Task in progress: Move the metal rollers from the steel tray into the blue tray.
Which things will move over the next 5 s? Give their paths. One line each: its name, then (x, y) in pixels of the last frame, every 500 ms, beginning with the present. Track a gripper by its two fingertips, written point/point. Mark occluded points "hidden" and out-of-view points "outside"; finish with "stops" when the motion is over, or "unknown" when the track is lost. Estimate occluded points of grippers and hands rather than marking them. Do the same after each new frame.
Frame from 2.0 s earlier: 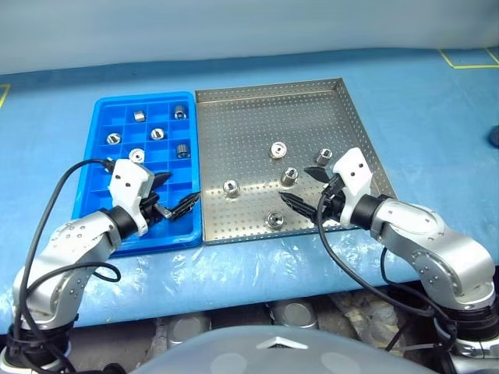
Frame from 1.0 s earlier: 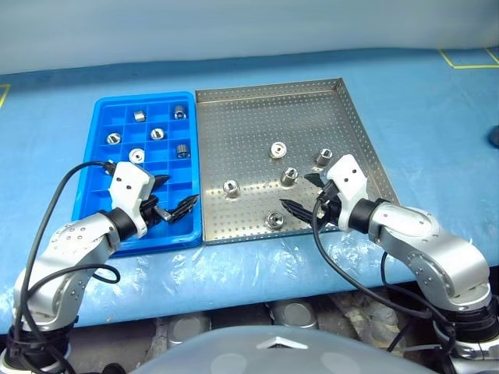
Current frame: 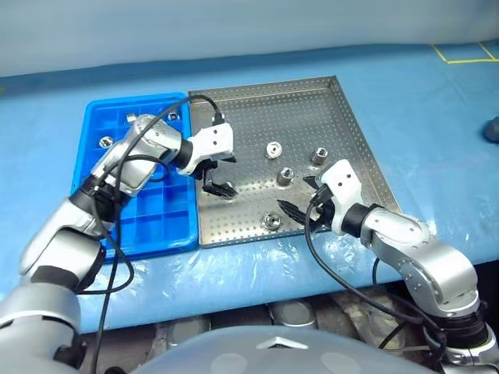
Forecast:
metal roller: (228, 189) (221, 189) (194, 151) (125, 156) (115, 170) hidden (96, 190) (87, 196) (85, 197) hidden (125, 171)
metal roller: (274, 150) (267, 149) (269, 149) (285, 151) (285, 151) (279, 150) (266, 149) (259, 148) (197, 137) (139, 156) (144, 184)
metal roller: (285, 176) (280, 175) (281, 175) hidden hidden (290, 176) (278, 174) (271, 173) (270, 173) hidden (303, 180)
metal roller: (271, 221) (267, 220) (268, 220) (279, 221) (279, 221) (276, 220) (266, 219) (261, 218) (266, 218) (277, 220) (283, 223)
metal roller: (320, 156) (312, 154) (314, 154) (330, 160) (331, 160) (325, 157) (311, 152) (303, 151) (310, 153) (328, 158) (338, 163)
metal roller: hidden hidden hidden hidden hidden hidden (322, 200) (315, 198) (313, 197) hidden (348, 213)
left gripper: (236, 161)/(237, 193) (226, 180)/(223, 202) (193, 144)/(207, 157) (117, 153)/(136, 152) (125, 151)/(147, 152) (203, 103)/(236, 121) (251, 127)/(276, 138) (254, 141)/(269, 149) (191, 133)/(210, 137) (124, 146)/(155, 146) (123, 161)/(164, 164)
right gripper: (277, 200)/(302, 178) (277, 197)/(304, 176) (250, 195)/(276, 170) (217, 198)/(240, 167) (229, 198)/(252, 168) (272, 188)/(300, 165) (283, 188)/(313, 169) (280, 188)/(311, 169) (250, 191)/(277, 166) (210, 200)/(230, 165) (202, 209)/(220, 172)

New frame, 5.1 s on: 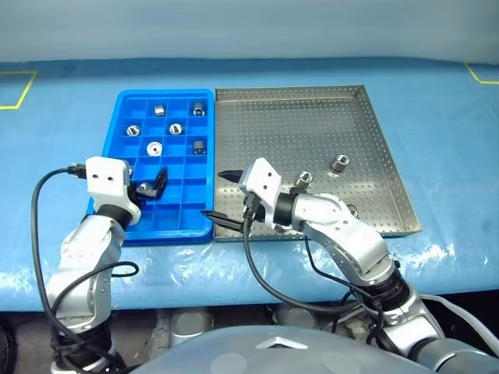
metal roller: (125, 171) (111, 181) (94, 192) (90, 196) (108, 183) (129, 170) (133, 168) (116, 178) (99, 187) (105, 184) (113, 179)
metal roller: (145, 190) hidden (119, 208) (113, 215) (129, 204) (146, 192) (153, 189) hidden (121, 207) (126, 204) (133, 200)
metal roller: (303, 180) (291, 178) (278, 174) (274, 171) (200, 176) (124, 187) (122, 213) hidden (92, 239) (97, 234) (104, 228)
metal roller: (285, 224) (277, 221) (266, 218) (263, 218) (275, 221) (289, 224) (290, 225) (280, 221) (269, 219) (275, 219) (284, 219)
metal roller: (340, 164) (327, 158) (311, 153) (306, 151) (325, 158) (345, 165) (349, 167) (332, 160) (316, 155) (322, 157) (330, 160)
metal roller: (348, 213) hidden (322, 200) (318, 199) (334, 206) (351, 215) (357, 219) hidden hidden hidden hidden
left gripper: (123, 164)/(165, 168) (224, 139)/(251, 164) (264, 155)/(287, 173) (269, 164)/(282, 178) (192, 174)/(211, 179) (113, 187)/(139, 185) (126, 192)/(156, 191) (195, 148)/(228, 166) (231, 178)/(255, 209) (228, 192)/(251, 224) (226, 191)/(249, 223)
right gripper: (200, 211)/(218, 174) (271, 195)/(297, 169) (285, 196)/(315, 174) (277, 190)/(306, 168) (235, 203)/(256, 173) (195, 218)/(207, 180) (200, 220)/(213, 181) (239, 202)/(261, 173) (259, 211)/(284, 194) (260, 217)/(284, 202) (268, 226)/(291, 209)

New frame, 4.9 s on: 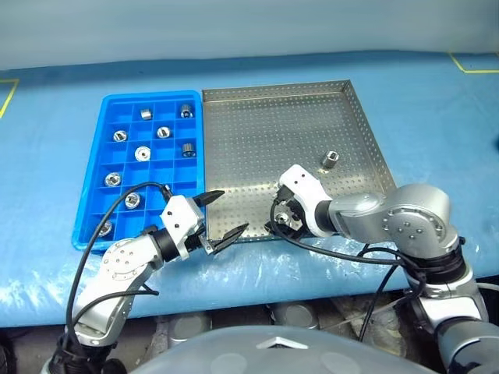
metal roller: (112, 179) (115, 178) (116, 178) (120, 175) (115, 178) (115, 178) (113, 179) (128, 171) (136, 167) (126, 172) (111, 180)
metal roller: (133, 200) (134, 199) (136, 199) (139, 197) (135, 199) (135, 199) (133, 200) (146, 192) (153, 189) (145, 194) (133, 200)
metal roller: (104, 228) (106, 227) (107, 226) (111, 223) (107, 226) (107, 226) (104, 228) (117, 217) (124, 212) (115, 219) (103, 229)
metal roller: (282, 219) (289, 220) (290, 217) (293, 219) (288, 219) (289, 221) (286, 214) (215, 160) (171, 145) (169, 158) (163, 171)
metal roller: (330, 160) (332, 161) (334, 161) (338, 163) (334, 161) (334, 161) (331, 160) (346, 166) (354, 170) (344, 165) (330, 159)
metal roller: hidden hidden (339, 213) hidden hidden hidden hidden (357, 221) (358, 222) (351, 216) (340, 210)
left gripper: (225, 192)/(249, 223) (229, 189)/(253, 222) (213, 175)/(242, 204) (212, 175)/(241, 205) (218, 178)/(246, 209) (223, 187)/(249, 220) (224, 186)/(249, 220) (153, 183)/(192, 199) (137, 185)/(178, 197) (167, 172)/(205, 189) (197, 161)/(232, 184)
right gripper: (265, 227)/(290, 208) (281, 224)/(296, 213) (266, 184)/(280, 176) (274, 206)/(295, 198) (277, 224)/(299, 209) (279, 226)/(296, 215) (278, 217)/(294, 208) (206, 164)/(223, 153) (189, 136)/(210, 130) (247, 121)/(281, 124) (300, 111)/(344, 125)

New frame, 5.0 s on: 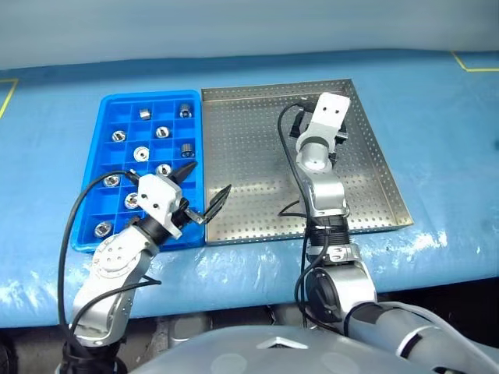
metal roller: (111, 180) (108, 182) (107, 182) (113, 179) (120, 175) (114, 178) (113, 179) (118, 176) (130, 170) (128, 171) (112, 181)
metal roller: (133, 200) (130, 202) (130, 203) (136, 199) (141, 196) (137, 199) (136, 199) (140, 197) (150, 192) (149, 193) (134, 202)
metal roller: (103, 229) (99, 232) (99, 232) (104, 228) (110, 223) (105, 227) (104, 228) (108, 224) (118, 217) (118, 219) (105, 232)
metal roller: (163, 171) (160, 172) (160, 172) (165, 170) (172, 168) (167, 169) (165, 170) (170, 168) (181, 165) (179, 166) (164, 173)
metal roller: (330, 159) hidden hidden (326, 157) (338, 162) hidden hidden hidden (195, 175) (198, 181) hidden
metal roller: (340, 210) hidden hidden (341, 210) (349, 214) hidden hidden hidden (357, 221) (351, 218) (337, 209)
left gripper: (197, 161)/(232, 184) (221, 171)/(251, 199) (230, 177)/(258, 207) (206, 175)/(237, 197) (200, 173)/(232, 194) (206, 169)/(238, 192) (209, 170)/(240, 194) (196, 177)/(229, 199) (165, 191)/(201, 206) (167, 191)/(203, 206) (197, 179)/(230, 199)
right gripper: (300, 111)/(344, 125) (305, 134)/(343, 147) (305, 143)/(330, 153) (263, 127)/(285, 129) (276, 124)/(310, 132) (305, 137)/(345, 152) (313, 150)/(343, 162) (288, 158)/(306, 161) (216, 174)/(232, 167) (212, 186)/(231, 175) (268, 182)/(295, 175)

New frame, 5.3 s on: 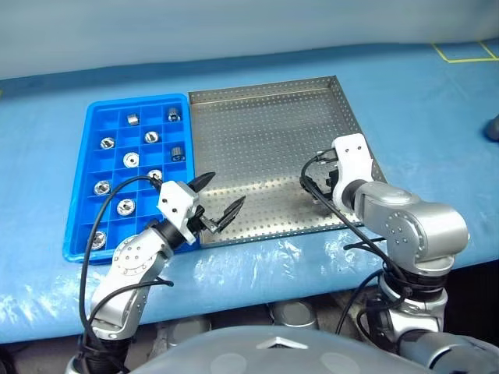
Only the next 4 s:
metal roller: (102, 188) (98, 190) (98, 189) (119, 177) (138, 166) (149, 161) (134, 169) (116, 178) (107, 183)
metal roller: (126, 207) (122, 209) (123, 209) (141, 198) (158, 188) (167, 184) (153, 191) (138, 199) (129, 203)
metal roller: (97, 239) (94, 243) (94, 242) (110, 228) (126, 215) (135, 208) (122, 218) (108, 229) (100, 235)
metal roller: (154, 177) (150, 179) (151, 178) (170, 171) (187, 164) (196, 162) (183, 166) (167, 171) (159, 174)
metal roller: hidden (172, 199) hidden (200, 189) hidden hidden hidden hidden (181, 197)
metal roller: (328, 204) (325, 203) (302, 187) (243, 183) (204, 195) (188, 208) (174, 218) (163, 227) (157, 231)
left gripper: (215, 172)/(246, 196) (225, 189)/(251, 217) (212, 179)/(241, 207) (157, 186)/(196, 204) (124, 200)/(171, 212) (120, 203)/(169, 213) (143, 183)/(185, 196) (162, 167)/(199, 180) (175, 160)/(207, 173)
right gripper: (301, 180)/(334, 175) (312, 198)/(336, 191) (293, 191)/(311, 180) (234, 188)/(251, 175) (195, 202)/(212, 188) (177, 217)/(197, 201) (206, 204)/(232, 182) (245, 185)/(275, 167) (268, 174)/(299, 157)

